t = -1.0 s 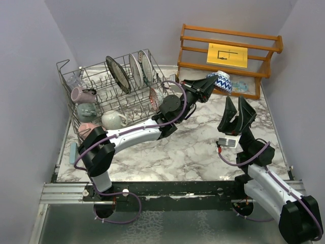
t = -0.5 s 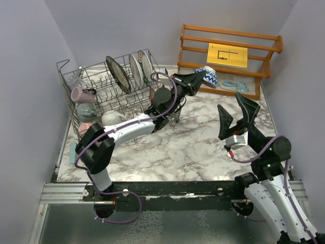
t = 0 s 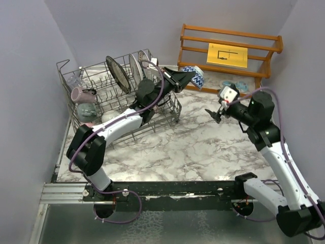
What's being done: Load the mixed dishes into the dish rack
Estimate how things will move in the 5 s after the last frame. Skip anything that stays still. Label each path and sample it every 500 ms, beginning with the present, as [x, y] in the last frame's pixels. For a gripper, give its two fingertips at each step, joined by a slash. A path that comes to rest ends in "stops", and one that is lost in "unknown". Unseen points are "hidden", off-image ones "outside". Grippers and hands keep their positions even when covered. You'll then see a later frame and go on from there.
blue and white zigzag bowl: [193, 77] [162, 71] [154, 83] [146, 94] [143, 96] [143, 97] [143, 99] [143, 104] stops
robot's left gripper: [194, 72]/[194, 72] [166, 68]/[166, 68] [151, 85]/[151, 85] [149, 93]/[150, 93] [146, 94]/[146, 93] [145, 96]/[145, 96] [145, 97]/[145, 97] [144, 102]/[145, 101] [140, 101]/[144, 99] [127, 92]/[136, 90] [114, 60]/[128, 60]
robot's right gripper: [206, 108]/[218, 90] [199, 116]/[206, 102] [204, 123]/[210, 111] [204, 123]/[210, 110] [204, 123]/[210, 110] [204, 123]/[210, 110] [204, 123]/[210, 110] [204, 123]/[210, 110] [204, 123]/[210, 110] [204, 122]/[210, 109] [218, 75]/[234, 58]

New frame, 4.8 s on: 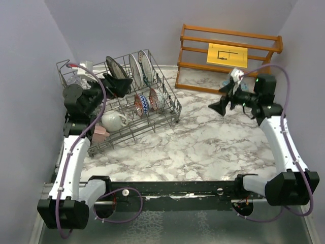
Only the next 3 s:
robot's left gripper: [117, 78]/[131, 78] [102, 26]/[120, 32] [102, 26]/[120, 33] [107, 31]/[124, 37] stops
robot's right gripper: [209, 105]/[219, 90] [240, 44]/[267, 24] [250, 35]/[280, 18] [251, 34]/[281, 20] stops

